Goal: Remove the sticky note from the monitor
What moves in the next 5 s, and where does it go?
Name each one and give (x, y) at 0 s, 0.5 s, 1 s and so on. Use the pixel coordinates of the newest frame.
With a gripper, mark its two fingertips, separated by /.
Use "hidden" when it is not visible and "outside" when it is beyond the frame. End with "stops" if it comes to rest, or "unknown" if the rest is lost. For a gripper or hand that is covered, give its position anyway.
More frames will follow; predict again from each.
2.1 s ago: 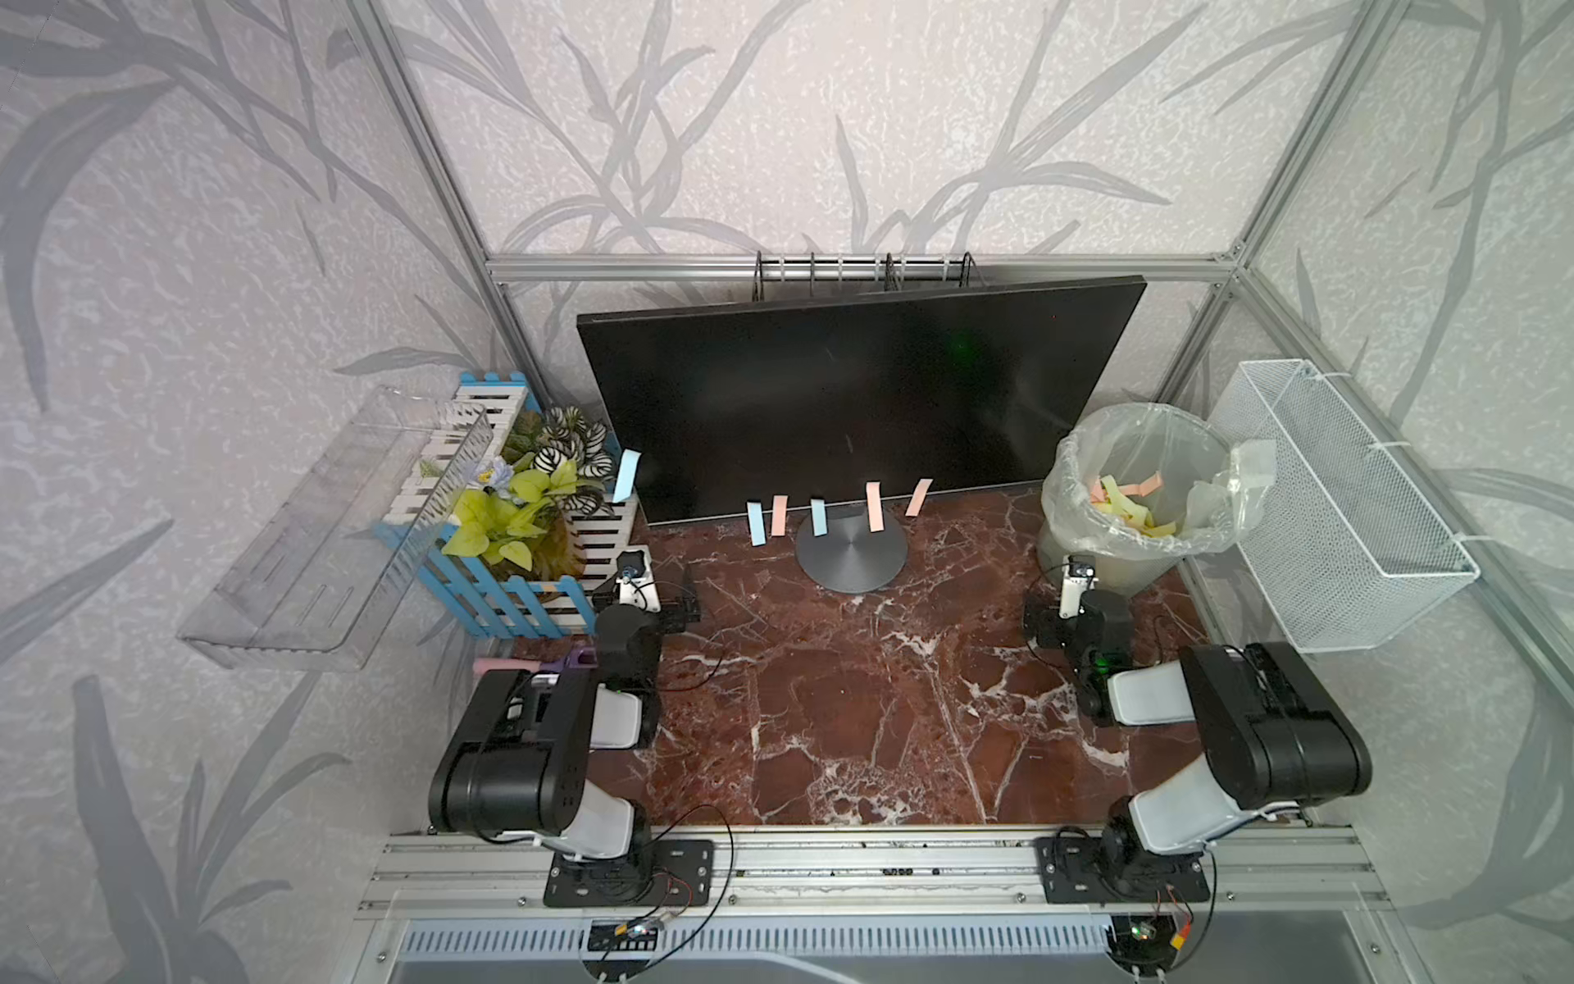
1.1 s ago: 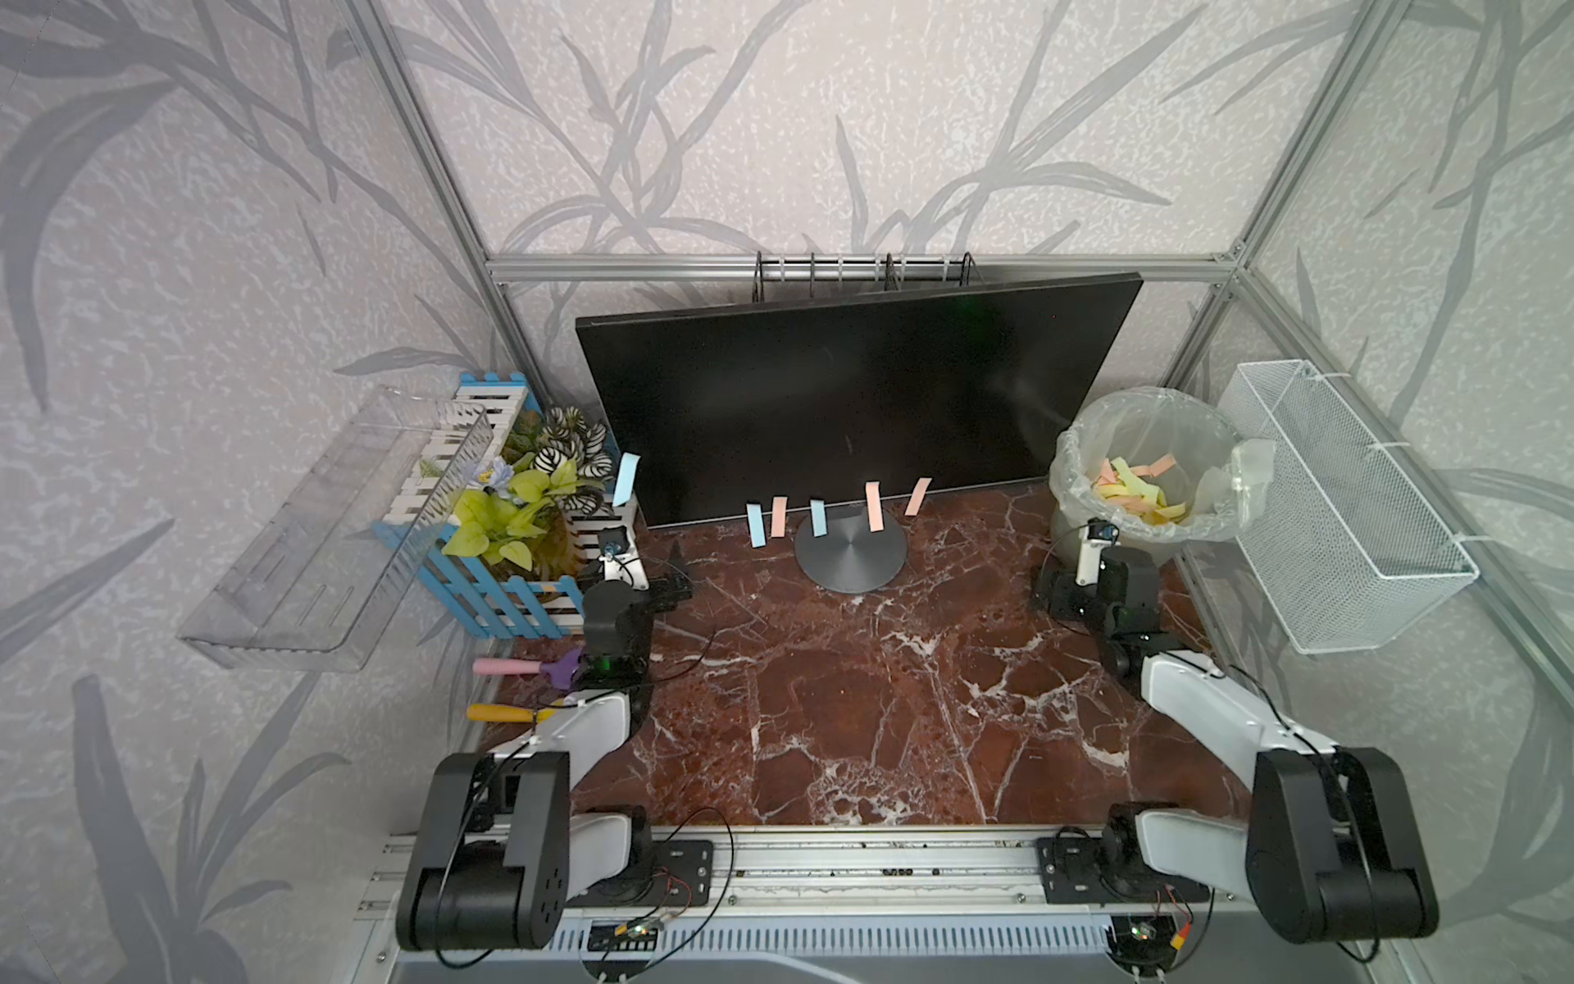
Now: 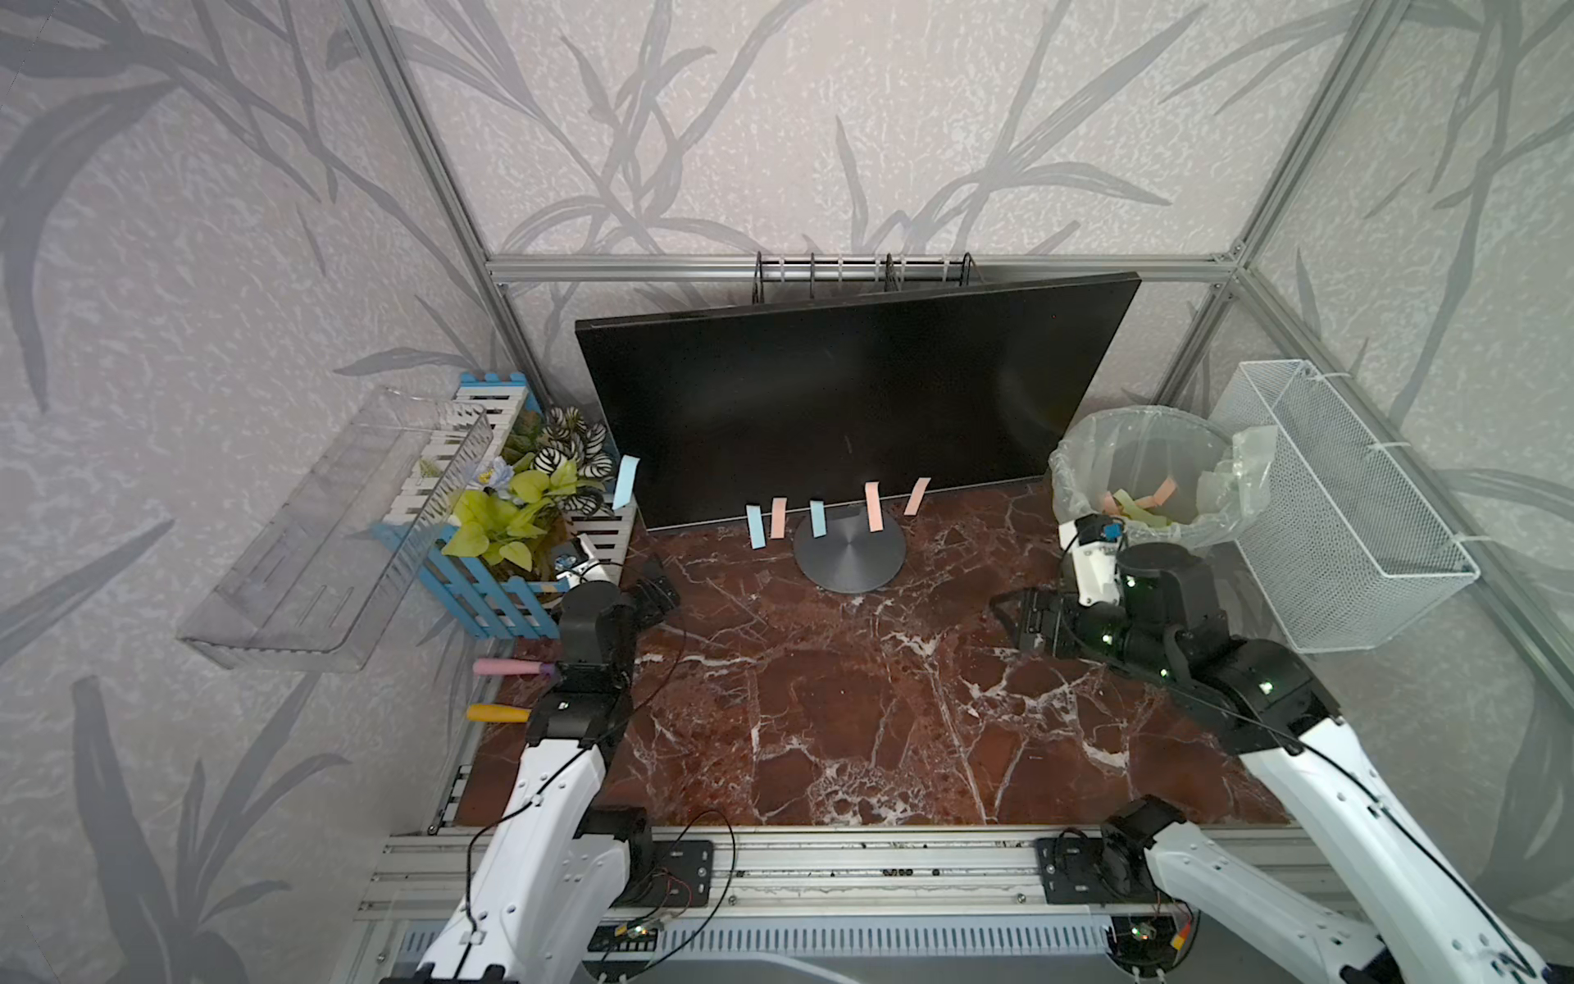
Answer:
trash bin with clear plastic liner: (1153, 499) (1153, 506) (1153, 512) (1158, 524) (1143, 561) (1093, 590) (1047, 601) stops
robot's left gripper: (593, 587)/(656, 557) (601, 581)/(664, 553) (604, 579)/(666, 551) (603, 577)/(666, 549) (603, 575)/(665, 547) (607, 562)/(669, 536) (626, 570)/(682, 543) (627, 592)/(677, 558) (600, 538)/(647, 501) (586, 509)/(614, 464) (605, 523)/(622, 483)
robot's right gripper: (992, 601)/(1046, 603) (1031, 488)/(1099, 488) (1046, 495)/(1100, 491) (1064, 509)/(1079, 507) (1074, 527)/(1082, 526) (1006, 579)/(1014, 576) (955, 588)/(984, 578) (917, 533)/(963, 520) (853, 538)/(889, 531) (830, 561)/(862, 550) (820, 561)/(852, 551)

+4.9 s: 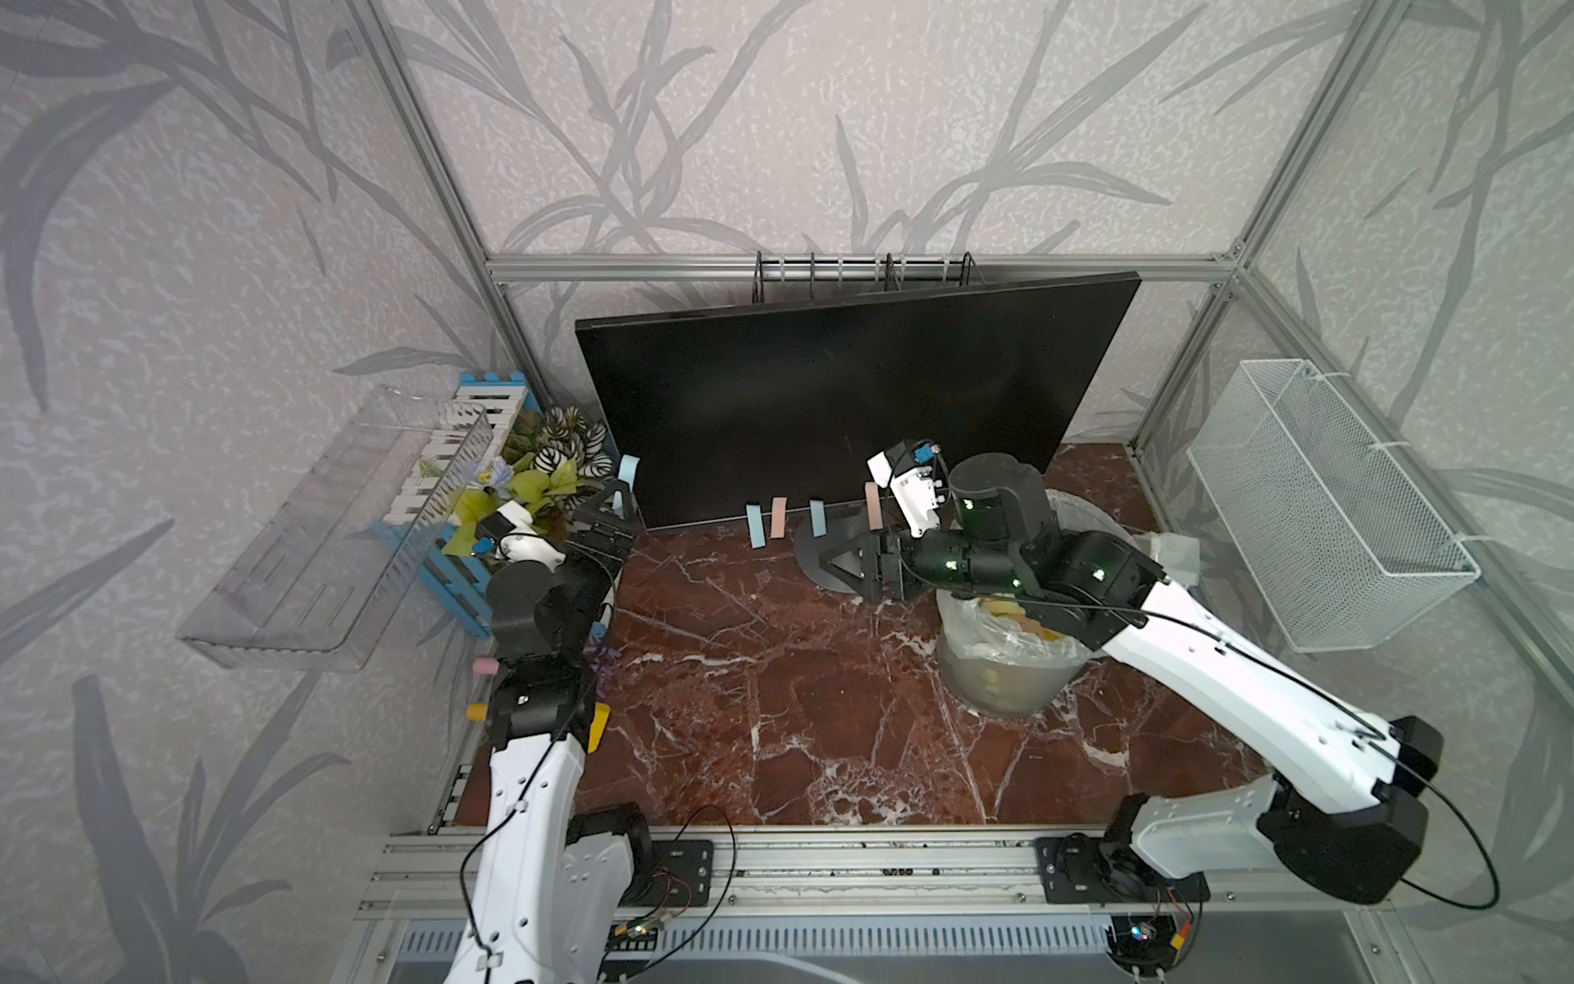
blue sticky note: (627, 482) (627, 482) (627, 482) (628, 479) (636, 482) (725, 490) (918, 492) (1039, 547) (1023, 600) hidden hidden
robot's left gripper: (603, 527)/(622, 484) (610, 511)/(622, 478) (620, 507)/(627, 487) (623, 495)/(624, 493) (629, 498)/(629, 496) (695, 513)/(696, 511) (896, 503)/(898, 502) (1029, 552)/(1032, 553) (996, 532)/(1054, 548) (830, 507)/(893, 503) (711, 577)/(737, 545)
robot's right gripper: (820, 562)/(852, 551) (819, 559)/(852, 549) (817, 558)/(850, 548) (816, 559)/(849, 550) (826, 567)/(861, 558) (885, 539)/(923, 534) (1029, 522)/(1071, 533) (1076, 541)/(1119, 556) (1072, 544)/(1115, 561) (1034, 538)/(1073, 551) (911, 545)/(947, 545)

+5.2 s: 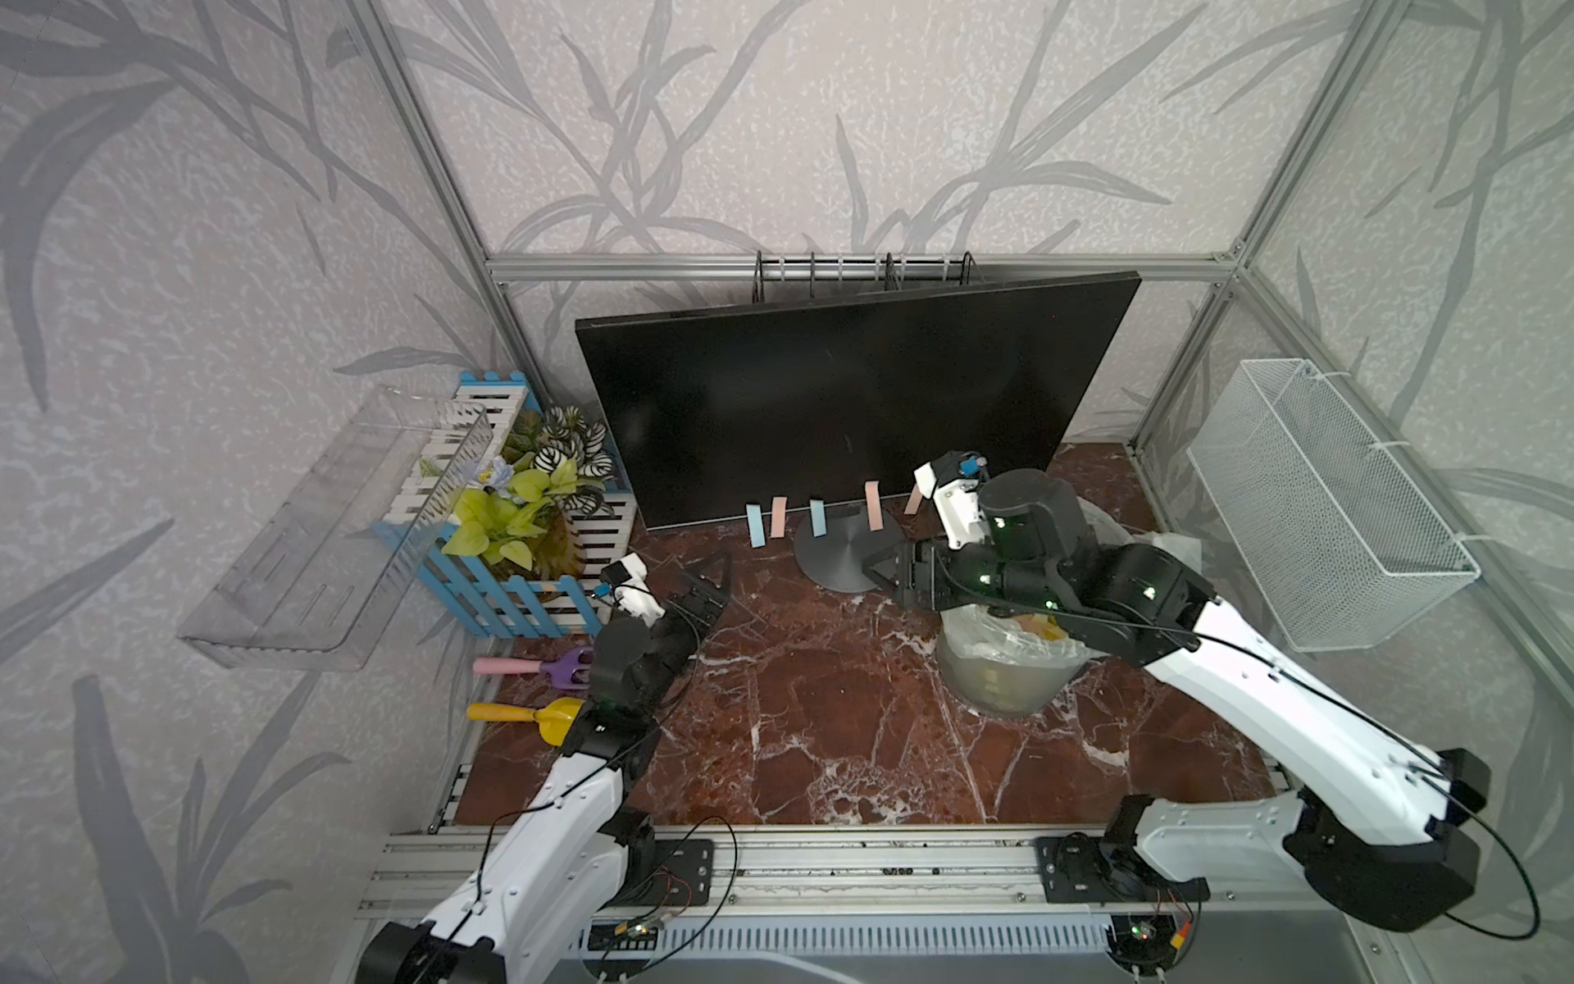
blue sticky note: (755, 524) (755, 524) (755, 524) (755, 524) (754, 523) (753, 522) (748, 521) (742, 519) (763, 530) (940, 514) hidden
robot's left gripper: (711, 585)/(730, 553) (732, 577)/(748, 554) (752, 558)/(766, 542) (756, 549)/(768, 536) (741, 560)/(758, 544) (751, 546)/(764, 533) (756, 541)/(760, 536) (749, 539)/(750, 538) (765, 556)/(766, 556) (950, 515)/(952, 515) (1038, 554)/(1054, 559)
robot's right gripper: (864, 566)/(902, 561) (827, 578)/(866, 570) (823, 578)/(862, 570) (826, 576)/(866, 568) (826, 576)/(866, 568) (827, 575)/(868, 567) (828, 575)/(868, 567) (840, 573)/(881, 564) (925, 535)/(966, 536) (1050, 533)/(1092, 549) (1078, 551)/(1120, 569)

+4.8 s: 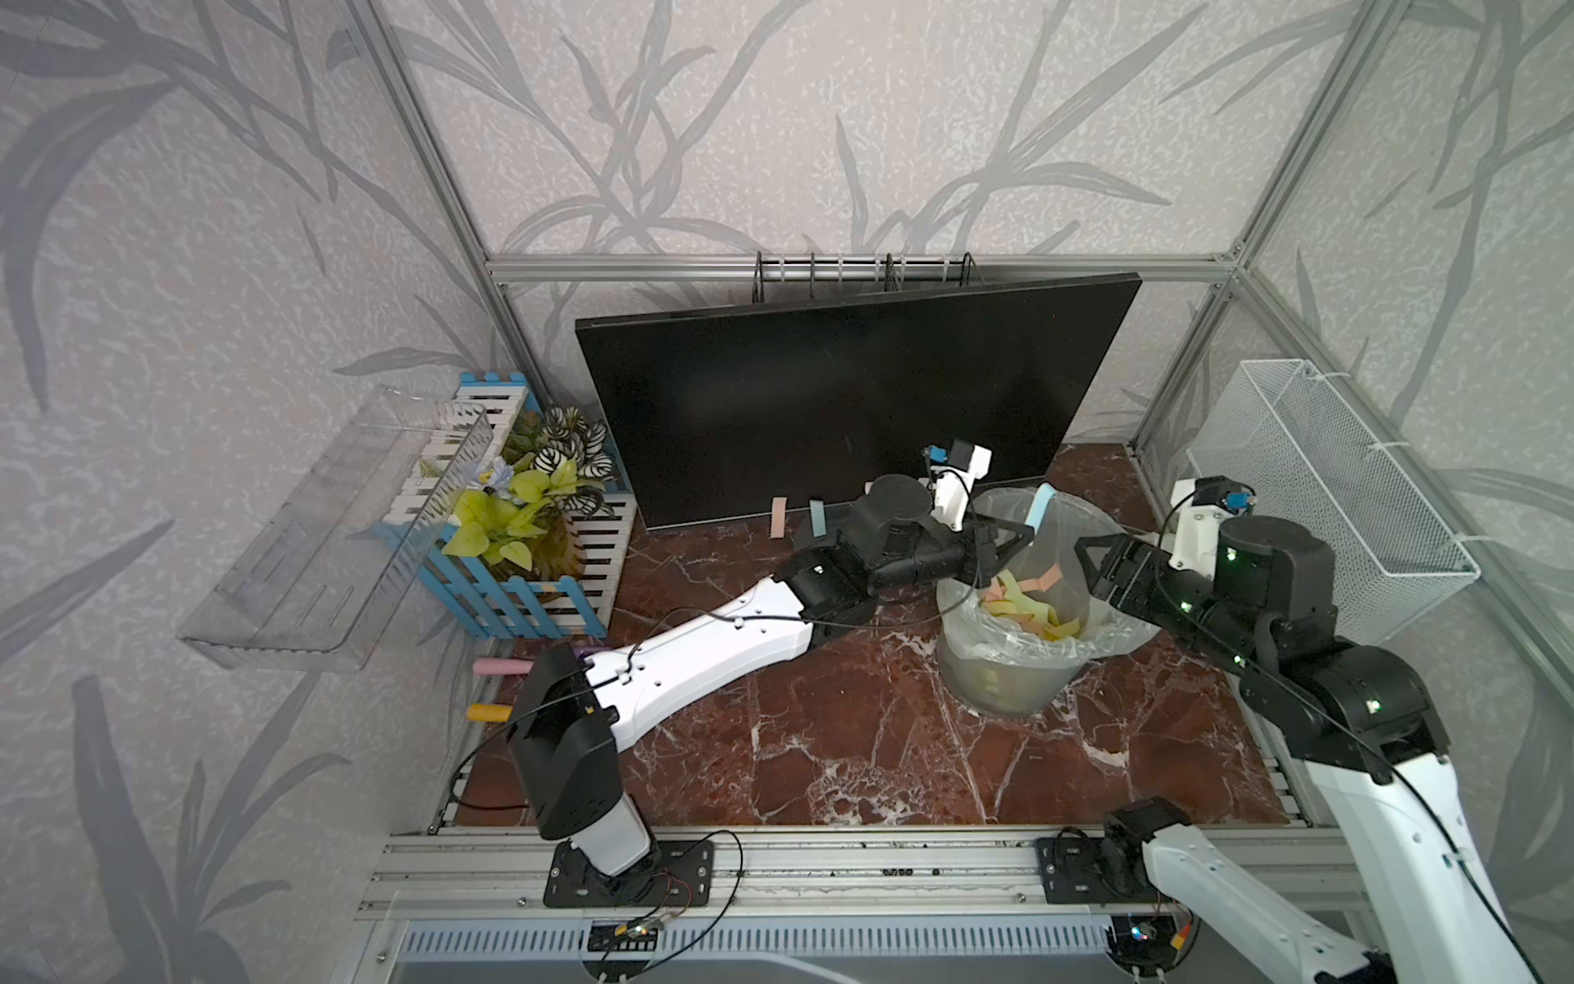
robot's left gripper: (1029, 533)/(1031, 533) (1018, 546)/(1063, 560) (870, 510)/(927, 518) (743, 575)/(779, 560) (734, 577)/(760, 559) (753, 568)/(776, 555) (761, 554)/(783, 544) (772, 541)/(789, 534) (780, 536)/(786, 534) stops
robot's right gripper: (1076, 544)/(1119, 562) (1074, 553)/(1116, 571) (1046, 543)/(1082, 560) (928, 550)/(965, 552) (858, 571)/(897, 565) (822, 596)/(863, 585) (824, 593)/(865, 582) (827, 591)/(869, 580) (832, 588)/(874, 578) (834, 588)/(876, 577) (848, 584)/(891, 574)

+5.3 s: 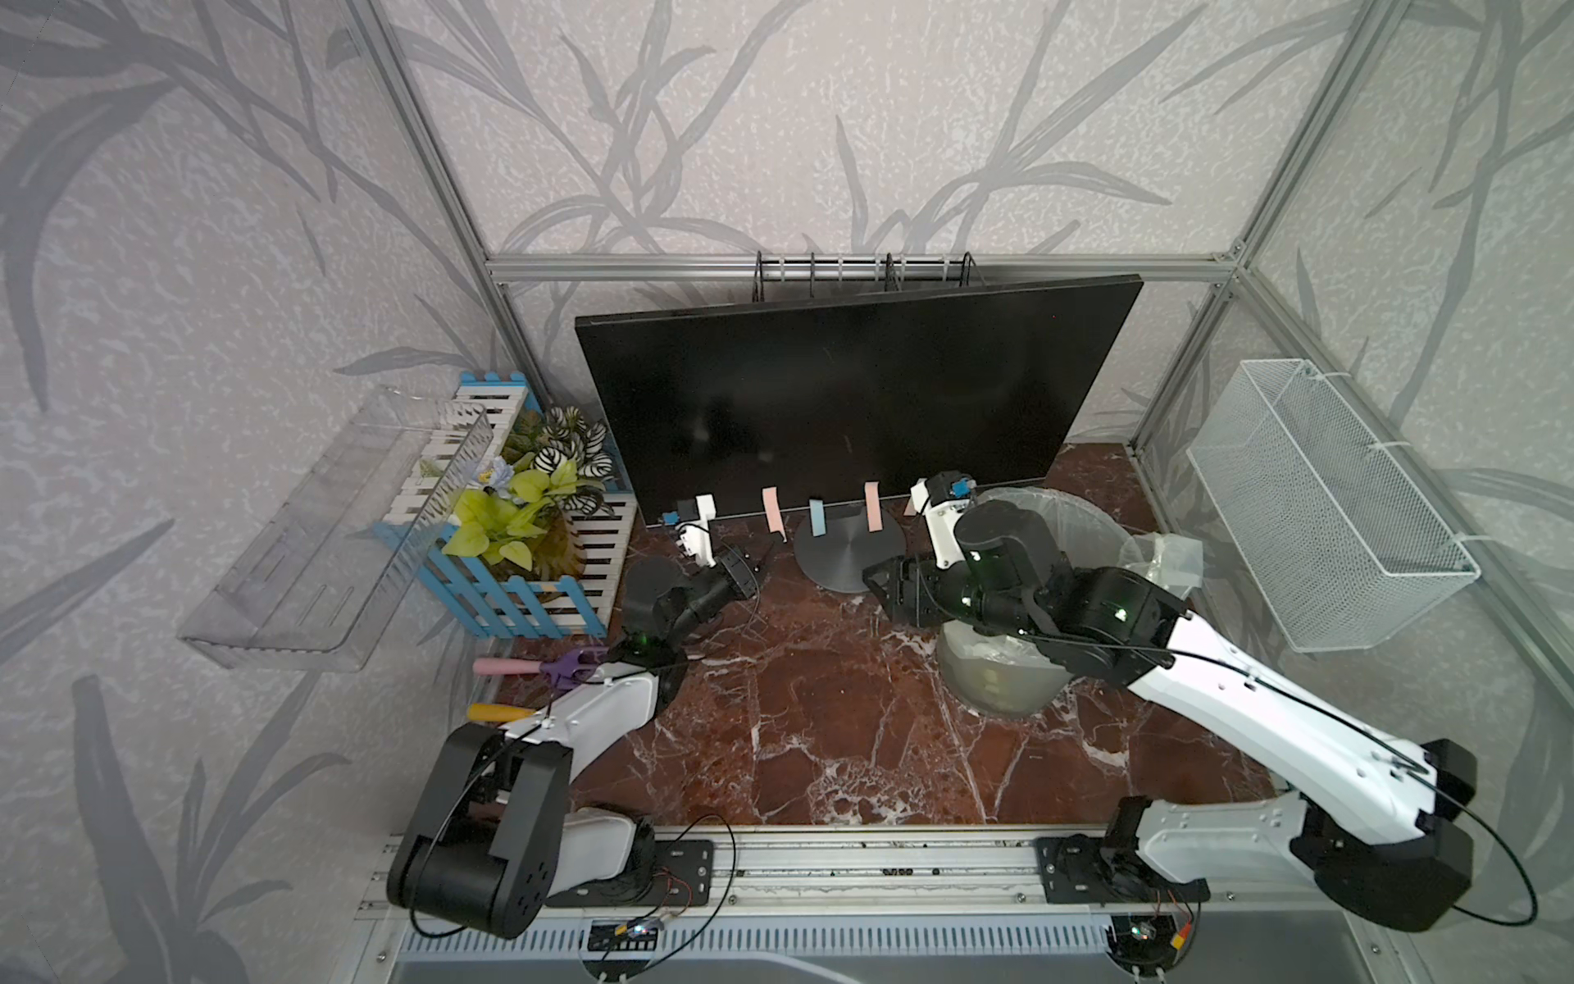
pink sticky note: (772, 509) (856, 507) hidden hidden hidden hidden hidden hidden hidden hidden hidden
robot's left gripper: (781, 538)/(782, 538) (857, 538)/(858, 538) (998, 534)/(1000, 535) (1037, 558)/(1055, 562) (1031, 516)/(1083, 531) (868, 490)/(921, 498) (775, 564)/(818, 558) (772, 568)/(805, 558) (798, 570)/(822, 562) (806, 559)/(830, 552) (817, 550)/(838, 545)
robot's right gripper: (866, 574)/(909, 566) (955, 541)/(997, 544) (1038, 544)/(1082, 555) (1061, 561)/(1105, 574) (1065, 560)/(1109, 574) (1049, 549)/(1091, 562) (964, 541)/(1002, 548) (863, 569)/(903, 563) (843, 581)/(885, 573) (847, 577)/(889, 569) (861, 575)/(904, 568)

